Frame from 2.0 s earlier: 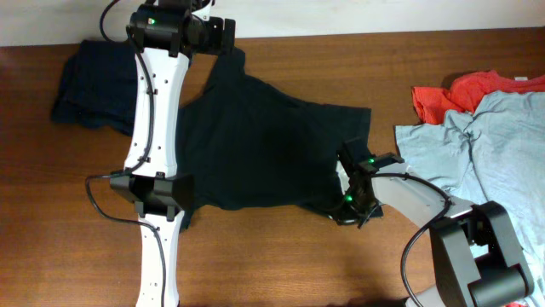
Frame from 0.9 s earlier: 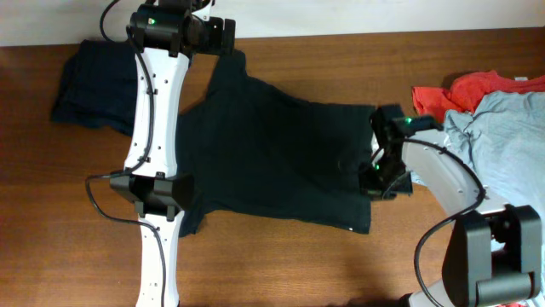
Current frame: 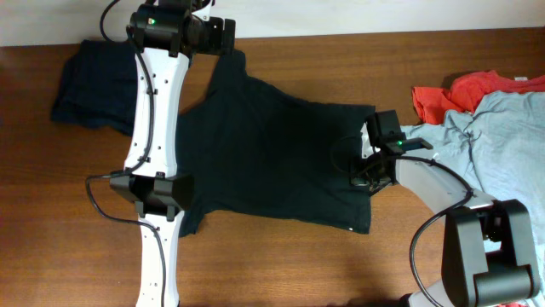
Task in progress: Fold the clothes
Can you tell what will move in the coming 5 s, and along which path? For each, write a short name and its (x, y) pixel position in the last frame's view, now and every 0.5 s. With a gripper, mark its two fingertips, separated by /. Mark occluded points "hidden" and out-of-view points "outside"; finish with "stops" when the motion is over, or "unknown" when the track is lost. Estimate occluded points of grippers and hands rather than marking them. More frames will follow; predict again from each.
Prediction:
dark green T-shirt: (264, 155) (264, 155) (264, 155) (264, 155) (264, 155) (264, 155) (264, 155) (264, 155) (273, 154) (279, 153) (279, 153)
robot's right gripper: (359, 176)/(359, 176) (363, 177)/(363, 177) (373, 176)/(373, 176) (384, 174)/(385, 174) (391, 171)/(392, 171) (360, 171)/(360, 171) (351, 166)/(351, 166) (345, 162)/(345, 162) (364, 160)/(365, 160) (363, 122)/(363, 122) (359, 115)/(360, 115)

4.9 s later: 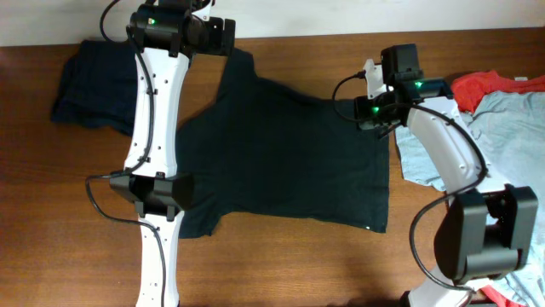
robot's right gripper: (361, 115)/(362, 115) (355, 118)/(355, 118) (352, 115)/(352, 115) (351, 113)/(351, 113) (351, 112)/(351, 112) (351, 115)/(351, 115) (350, 107)/(350, 107) (356, 90)/(357, 90) (365, 89)/(366, 89) (352, 84)/(374, 77) (356, 87)/(362, 83)

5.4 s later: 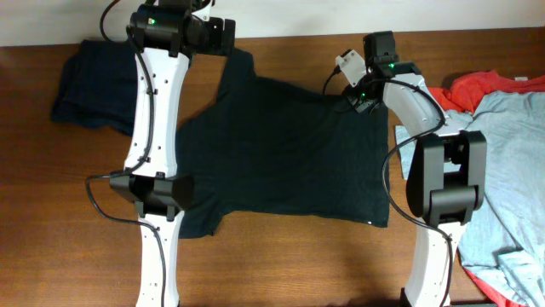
robot's right gripper: (352, 96)/(358, 91) (349, 98)/(356, 92) (347, 101)/(355, 95) (351, 91)/(351, 91) (345, 78)/(353, 71) (347, 83)/(366, 72) (360, 88)/(361, 87) (361, 102)/(361, 101) (373, 97)/(373, 97) (361, 100)/(361, 100) (369, 94)/(369, 94)

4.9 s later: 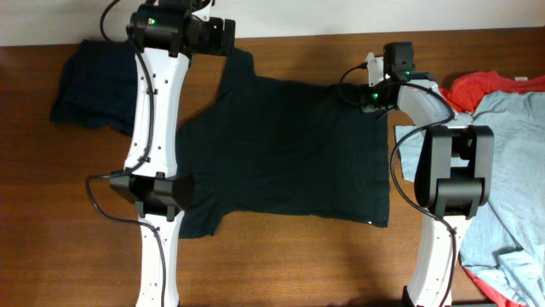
robot's left gripper: (184, 35)/(228, 39) (184, 35)/(228, 39) (184, 35)/(228, 39) (184, 35)/(228, 39) (184, 37)/(227, 42) (147, 65)/(174, 66) (180, 102)/(187, 103) (180, 100)/(193, 102) (185, 110)/(197, 111) (184, 113)/(199, 115) (174, 109)/(188, 108)
robot's right gripper: (366, 98)/(366, 98) (371, 74)/(382, 72) (365, 78)/(402, 72) (372, 81)/(412, 76) stops

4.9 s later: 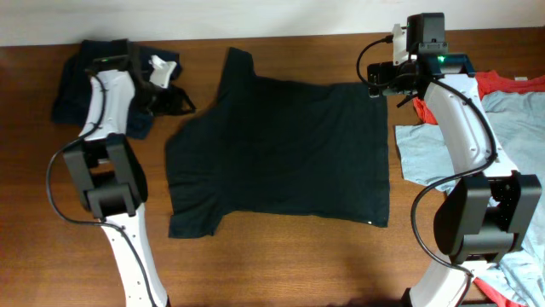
robot's left gripper: (176, 108)/(190, 107) (187, 112)/(200, 112) (185, 114)/(199, 115) (189, 121)/(197, 121) (194, 121)/(194, 121) (212, 119)/(212, 119) (236, 135)/(236, 135) (246, 138)/(251, 140) (231, 121)/(247, 126) (195, 114)/(217, 117) (192, 130)/(210, 131)

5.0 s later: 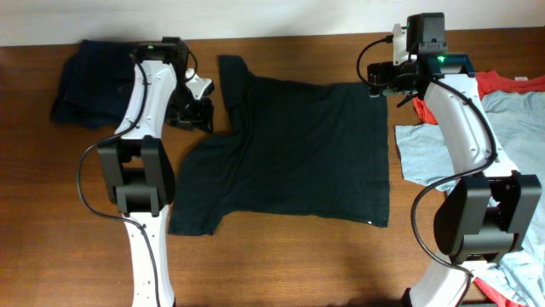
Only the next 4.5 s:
robot's left gripper: (192, 130)/(210, 131) (198, 143)/(209, 144) (194, 145)/(194, 145) (164, 146)/(164, 146) (157, 146)/(162, 147) (144, 102)/(185, 94) (172, 94)/(206, 86) (185, 95)/(216, 89) (190, 104)/(217, 99) (197, 105)/(224, 101)

